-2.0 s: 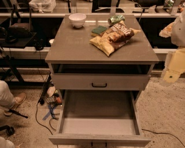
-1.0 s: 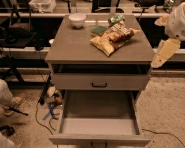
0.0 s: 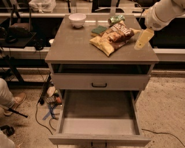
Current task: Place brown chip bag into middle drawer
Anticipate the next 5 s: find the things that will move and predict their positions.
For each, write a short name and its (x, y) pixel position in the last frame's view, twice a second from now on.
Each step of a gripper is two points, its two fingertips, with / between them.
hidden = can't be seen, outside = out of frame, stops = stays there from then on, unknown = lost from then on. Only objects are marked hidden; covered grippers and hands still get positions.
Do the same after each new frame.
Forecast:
brown chip bag: (113, 38) (113, 38) (113, 38) (113, 38) (113, 38) (113, 38) (113, 38) (112, 38) (115, 36) (119, 34) (128, 35)
robot gripper: (137, 49)/(143, 14) (136, 48)/(142, 16) (136, 49)/(140, 21) (136, 48)/(142, 23) (134, 46)/(141, 23) (130, 43)/(139, 23) (125, 44)/(135, 25) (126, 40)/(129, 33) (131, 35)/(132, 31) (139, 28)/(139, 25) (148, 26)/(148, 23)

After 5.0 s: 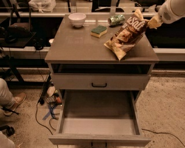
brown chip bag: (128, 35) (127, 37) (127, 46) (126, 55) (125, 76) (123, 100) (123, 108) (116, 108) (114, 106) (104, 109) (98, 109)
robot gripper: (148, 26)/(148, 23) (148, 29)/(148, 27) (147, 40)/(147, 37) (146, 50)/(146, 46) (140, 67)/(140, 63) (133, 88)/(133, 85) (128, 100)/(129, 97) (123, 100)/(124, 98) (117, 100)/(118, 98) (108, 103)/(109, 101) (101, 105)/(102, 103)

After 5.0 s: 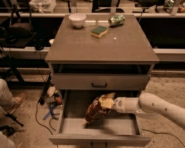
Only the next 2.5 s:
robot gripper: (101, 105)/(102, 103) (99, 107)/(100, 105) (101, 109)/(101, 107) (102, 110)/(104, 110) (107, 107)/(109, 109) (112, 104)/(113, 108)

